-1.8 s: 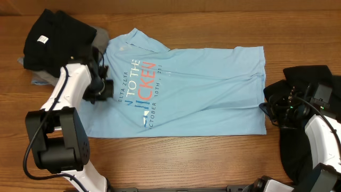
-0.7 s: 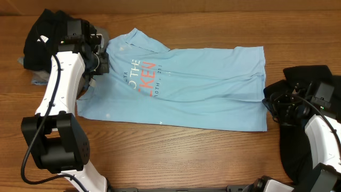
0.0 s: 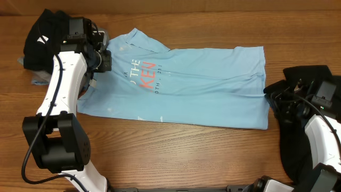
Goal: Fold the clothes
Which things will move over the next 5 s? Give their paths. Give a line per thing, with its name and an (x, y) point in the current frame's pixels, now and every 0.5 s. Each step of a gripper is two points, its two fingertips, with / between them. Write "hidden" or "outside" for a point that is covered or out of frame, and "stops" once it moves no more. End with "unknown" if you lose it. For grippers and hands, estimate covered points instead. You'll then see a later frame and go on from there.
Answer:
robot's left gripper: (104, 66)/(104, 66) (104, 67)/(104, 67) (100, 68)/(106, 68) (98, 69)/(111, 69) (100, 71)/(114, 70) (101, 71)/(114, 70) (100, 71)/(114, 70) (99, 80)/(116, 79) (89, 104)/(102, 100) (88, 113)/(100, 109) (91, 118)/(99, 114)
robot's right gripper: (266, 95)/(266, 95) (268, 91)/(268, 91) (268, 100)/(271, 107) (267, 119)/(270, 124) (258, 120)/(261, 123) (262, 123)/(263, 124) (268, 129)/(268, 129) (269, 122)/(274, 128) (263, 109)/(267, 116) (253, 127)/(259, 137) (257, 129)/(261, 137)

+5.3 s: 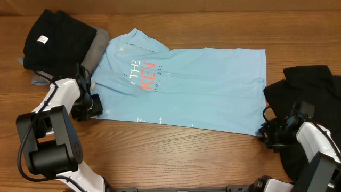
light blue t-shirt: (177, 86) (177, 86) (175, 93) (173, 102) (173, 106) stops
robot's left gripper: (88, 119)/(98, 115) (86, 121)/(97, 117) (90, 130)/(90, 130) (85, 146)/(85, 146) (80, 136)/(86, 133) (100, 98)/(110, 94) (107, 102)/(115, 100) (104, 107)/(112, 106) (109, 101)/(109, 101) (107, 95)/(118, 93) (113, 89)/(123, 88)
robot's right gripper: (257, 133)/(260, 139) (259, 135)/(259, 136) (260, 144)/(260, 144) (268, 150)/(268, 150) (271, 124)/(283, 140) (259, 107)/(270, 119) (258, 107)/(269, 119) (258, 107)/(269, 118) (259, 107)/(269, 118) (259, 107)/(269, 118) (260, 105)/(270, 116)

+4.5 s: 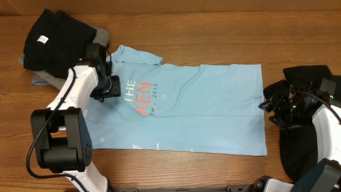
robot's left gripper: (107, 95)/(118, 93) (113, 89)/(123, 88) (123, 90)/(127, 90) (116, 94)/(120, 94) (115, 95)/(122, 94) (118, 96)/(118, 96) (123, 86)/(123, 86) (120, 85)/(134, 83) (105, 92)/(119, 91) (93, 97)/(106, 93) (102, 86)/(111, 86)

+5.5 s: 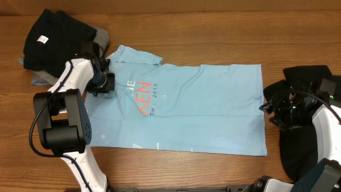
robot's left gripper: (108, 91)/(108, 91) (102, 84)/(103, 84) (96, 86)/(109, 86) (124, 81)/(136, 82) (123, 89)/(127, 90) (121, 92)/(121, 92) (120, 87)/(120, 87) (112, 100)/(116, 100) (112, 108)/(118, 108) (117, 87)/(128, 87) (123, 94)/(131, 94)

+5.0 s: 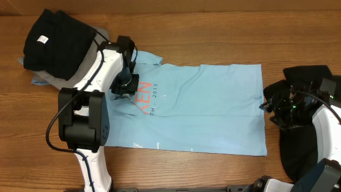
robot's left gripper: (123, 94)/(131, 95) (127, 101)/(127, 101) (129, 84)/(132, 84) (120, 86)/(129, 87) (131, 89)/(140, 91) (139, 93)/(139, 93) (139, 84)/(139, 84) (135, 94)/(141, 95) (138, 91)/(138, 91) (131, 91)/(140, 93) (135, 97)/(135, 97)

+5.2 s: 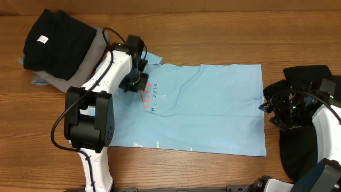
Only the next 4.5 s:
robot's left gripper: (136, 89)/(136, 89) (132, 88)/(140, 90) (97, 82)/(110, 80) (110, 85)/(110, 85) (102, 79)/(105, 78) (106, 81)/(114, 80) (120, 55)/(137, 55) (132, 49)/(149, 52) (134, 51)/(151, 54) (131, 53)/(148, 56)
robot's right gripper: (259, 108)/(270, 119) (259, 108)/(270, 119) (259, 108)/(270, 119) (260, 106)/(271, 118) (260, 106)/(271, 118) (261, 102)/(272, 113) (255, 78)/(266, 88) (258, 64)/(269, 72) (246, 66)/(254, 71) (256, 70)/(257, 71)

